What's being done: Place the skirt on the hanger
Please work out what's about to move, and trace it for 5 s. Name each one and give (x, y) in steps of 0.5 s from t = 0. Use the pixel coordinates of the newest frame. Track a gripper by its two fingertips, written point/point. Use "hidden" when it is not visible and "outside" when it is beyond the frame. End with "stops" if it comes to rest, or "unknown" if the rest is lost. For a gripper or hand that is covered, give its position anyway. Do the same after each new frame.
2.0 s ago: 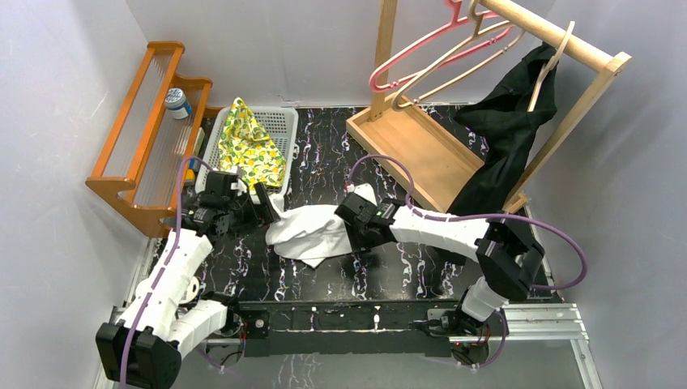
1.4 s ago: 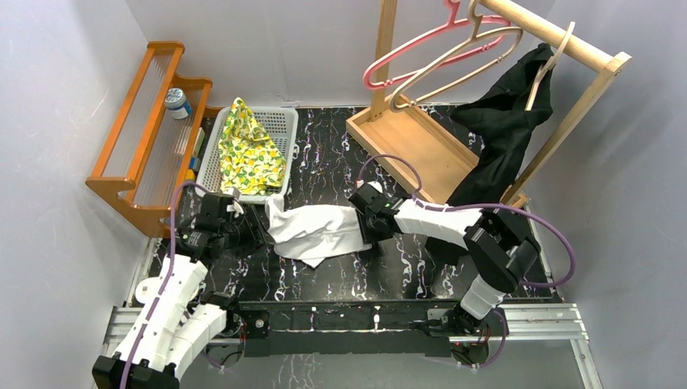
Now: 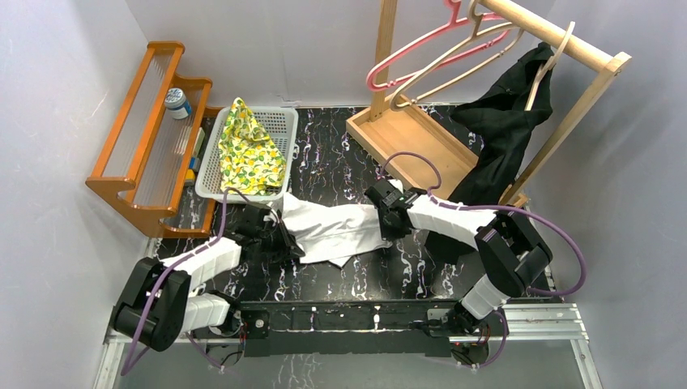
white skirt: (334, 230) (335, 196) (340, 185) (346, 212) (347, 225) (347, 225) (347, 227) (343, 234) (332, 240) (327, 246) (334, 254)
robot's left gripper: (303, 254)/(304, 253) (295, 186)/(296, 185) (291, 153)/(292, 152) (283, 251)/(292, 246) (287, 235)/(301, 227) (318, 245)/(333, 241) (320, 249)/(335, 244) (309, 250)/(325, 247) (285, 252)/(302, 247) (285, 248)/(301, 243) (277, 254)/(293, 248)
robot's right gripper: (391, 238)/(391, 238) (377, 179)/(377, 179) (396, 139)/(396, 139) (397, 244)/(401, 243) (381, 234)/(394, 230) (379, 237)/(391, 235) (378, 247)/(389, 243) (368, 267)/(378, 264) (355, 277)/(365, 274) (344, 229)/(357, 224) (344, 227)/(361, 221)

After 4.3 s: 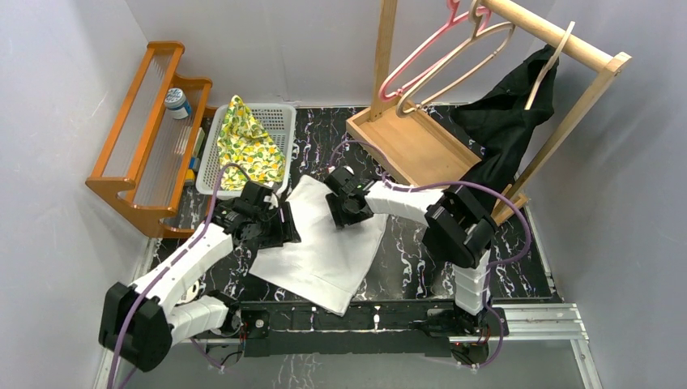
white skirt: (324, 244) (332, 251) (336, 257) (336, 252) stops
beige hanger: (459, 62) (459, 62) (458, 62) (458, 62) (458, 62) (459, 62) (464, 62) (466, 63) (463, 64) (472, 70) (459, 112)
black garment on a hanger: (495, 143) (494, 143) (494, 143) (495, 143) (494, 144) (494, 145) (493, 145) (491, 145) (493, 145) (503, 159) (505, 155)
robot's left gripper: (282, 244)/(299, 239) (276, 261)/(292, 255) (280, 254)/(295, 249) (275, 239)/(291, 234) (275, 206)/(297, 203) (278, 186)/(302, 184) (285, 191)/(308, 189) (287, 192)/(310, 189) (289, 194)/(312, 191) stops
robot's right gripper: (342, 226)/(358, 220) (352, 235)/(368, 229) (363, 258)/(378, 252) (357, 241)/(372, 236) (332, 144)/(355, 133) (379, 52)/(416, 51) (443, 56)/(474, 64) (447, 72)/(455, 74) (464, 68)/(465, 68) (478, 84)/(478, 84) (455, 146)/(456, 146)

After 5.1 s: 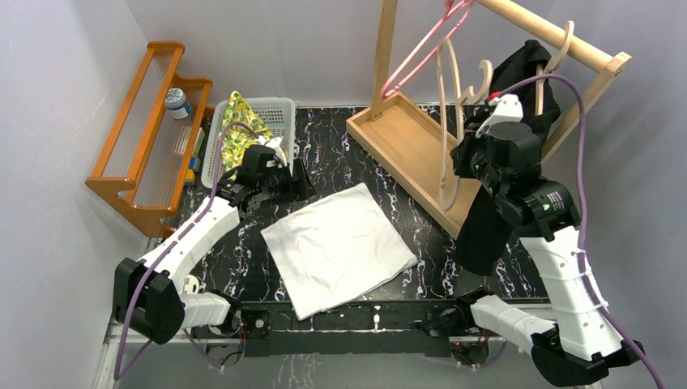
beige hanger: (455, 122) (431, 157) (389, 184) (347, 196) (334, 199) (332, 201) (327, 199) (333, 203) (336, 206) (364, 210) (400, 224)
pink hanger: (430, 45) (442, 46) (444, 44) (437, 44) stops
black garment on a hanger: (506, 154) (501, 151) (499, 129) (489, 133) (487, 133) (488, 131) (488, 135) (486, 134) (486, 133) (488, 132) (491, 130)
robot's left gripper: (294, 196)/(316, 191) (293, 196)/(316, 191) (300, 194)/(321, 187) (304, 190)/(323, 180) (285, 164)/(303, 146) (290, 178)/(300, 168) (300, 173)/(301, 171) (303, 177)/(304, 175) (299, 181)/(303, 174) (296, 185)/(310, 167) (351, 213)/(368, 208)
robot's right gripper: (454, 150)/(455, 151) (443, 180)/(443, 180) (407, 206)/(407, 206) (355, 215)/(356, 215) (347, 216)/(348, 216) (351, 216)/(351, 216) (350, 225)/(356, 216) (327, 212)/(337, 197) (324, 196)/(324, 196) (366, 195)/(366, 195) (405, 209)/(405, 209)

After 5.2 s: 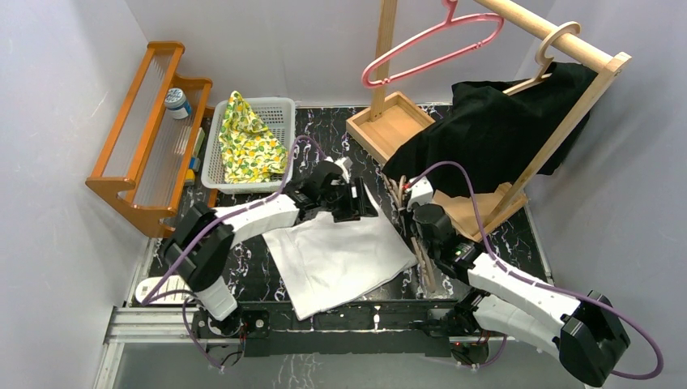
beige hanger: (413, 232) (415, 232) (415, 230) (416, 230) (416, 230) (411, 228) (404, 222) (399, 219) stops
robot's left gripper: (360, 217)/(376, 213) (396, 240)/(413, 249) (402, 251)/(413, 266) (399, 254)/(408, 269) (401, 253)/(402, 255) (404, 237)/(405, 238) (394, 233)/(404, 241) (354, 203)/(372, 205) (356, 187)/(367, 184) (353, 188)/(362, 187) (354, 190)/(356, 190)

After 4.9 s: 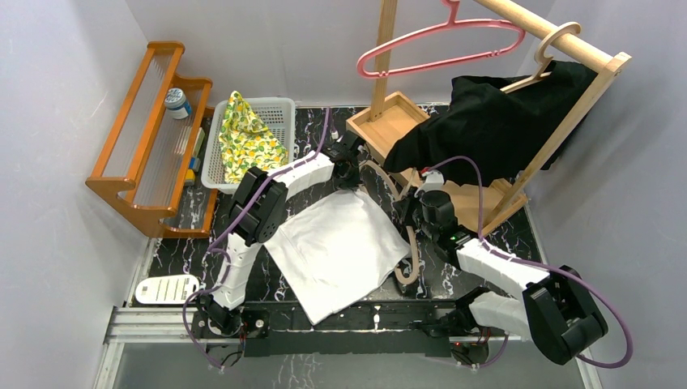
white skirt: (337, 251) (337, 250) (345, 238) (345, 237) (334, 238) stops
beige hanger: (398, 219) (398, 219) (395, 217) (390, 217) (373, 218) (364, 220) (358, 221) (350, 224) (345, 225) (334, 228) (327, 232)
robot's left gripper: (354, 189)/(356, 189) (357, 183)/(359, 183) (356, 170)/(370, 166) (347, 192)/(362, 188) (341, 182)/(358, 171) (345, 197)/(356, 191) (347, 196)/(350, 194) (346, 197)/(348, 196) (338, 198)/(340, 197) (324, 207)/(326, 206) (319, 209)/(321, 208)
robot's right gripper: (397, 204)/(397, 204) (396, 203)/(396, 203) (390, 203)/(390, 203) (385, 204)/(385, 204) (362, 206)/(362, 206) (352, 217)/(360, 212) (366, 223)/(383, 215) (388, 233)/(397, 233) (392, 229)/(400, 232) stops

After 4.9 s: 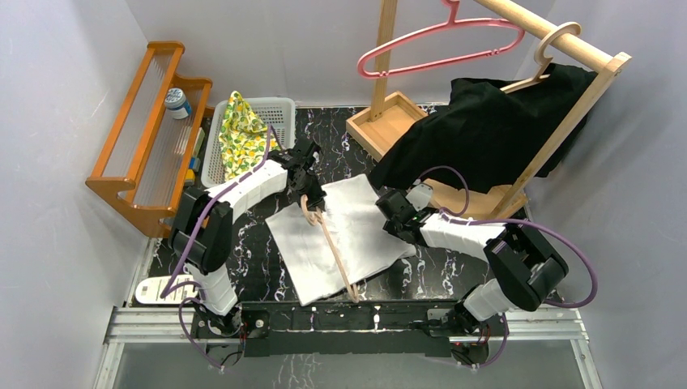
white skirt: (337, 239) (337, 238) (339, 237) (336, 230) (325, 231) (313, 223) (306, 218) (305, 217) (307, 214) (309, 212) (316, 215)
beige hanger: (326, 232) (327, 230) (328, 231) (321, 223) (305, 218) (289, 214) (282, 212) (285, 209) (291, 202) (295, 201) (306, 197)
black garment on a hanger: (487, 128) (487, 128) (487, 127) (479, 134) (478, 138) (484, 133) (489, 137) (490, 141) (495, 142) stops
robot's left gripper: (321, 211)/(323, 210) (319, 208)/(321, 207) (317, 207)/(319, 205) (319, 187)/(321, 186) (301, 189)/(303, 187) (290, 181)/(292, 180) (283, 178)/(285, 177) (285, 175)/(288, 174) (288, 169)/(290, 168) (289, 169)/(291, 167) (267, 145)/(286, 129)
robot's right gripper: (393, 227)/(401, 230) (391, 225)/(399, 228) (389, 224)/(399, 227) (366, 229)/(381, 227) (364, 251)/(377, 243) (355, 281)/(368, 273) (347, 270)/(362, 255) (298, 229)/(318, 215) (301, 229)/(321, 216) (325, 236)/(326, 235) (348, 235)/(348, 235)

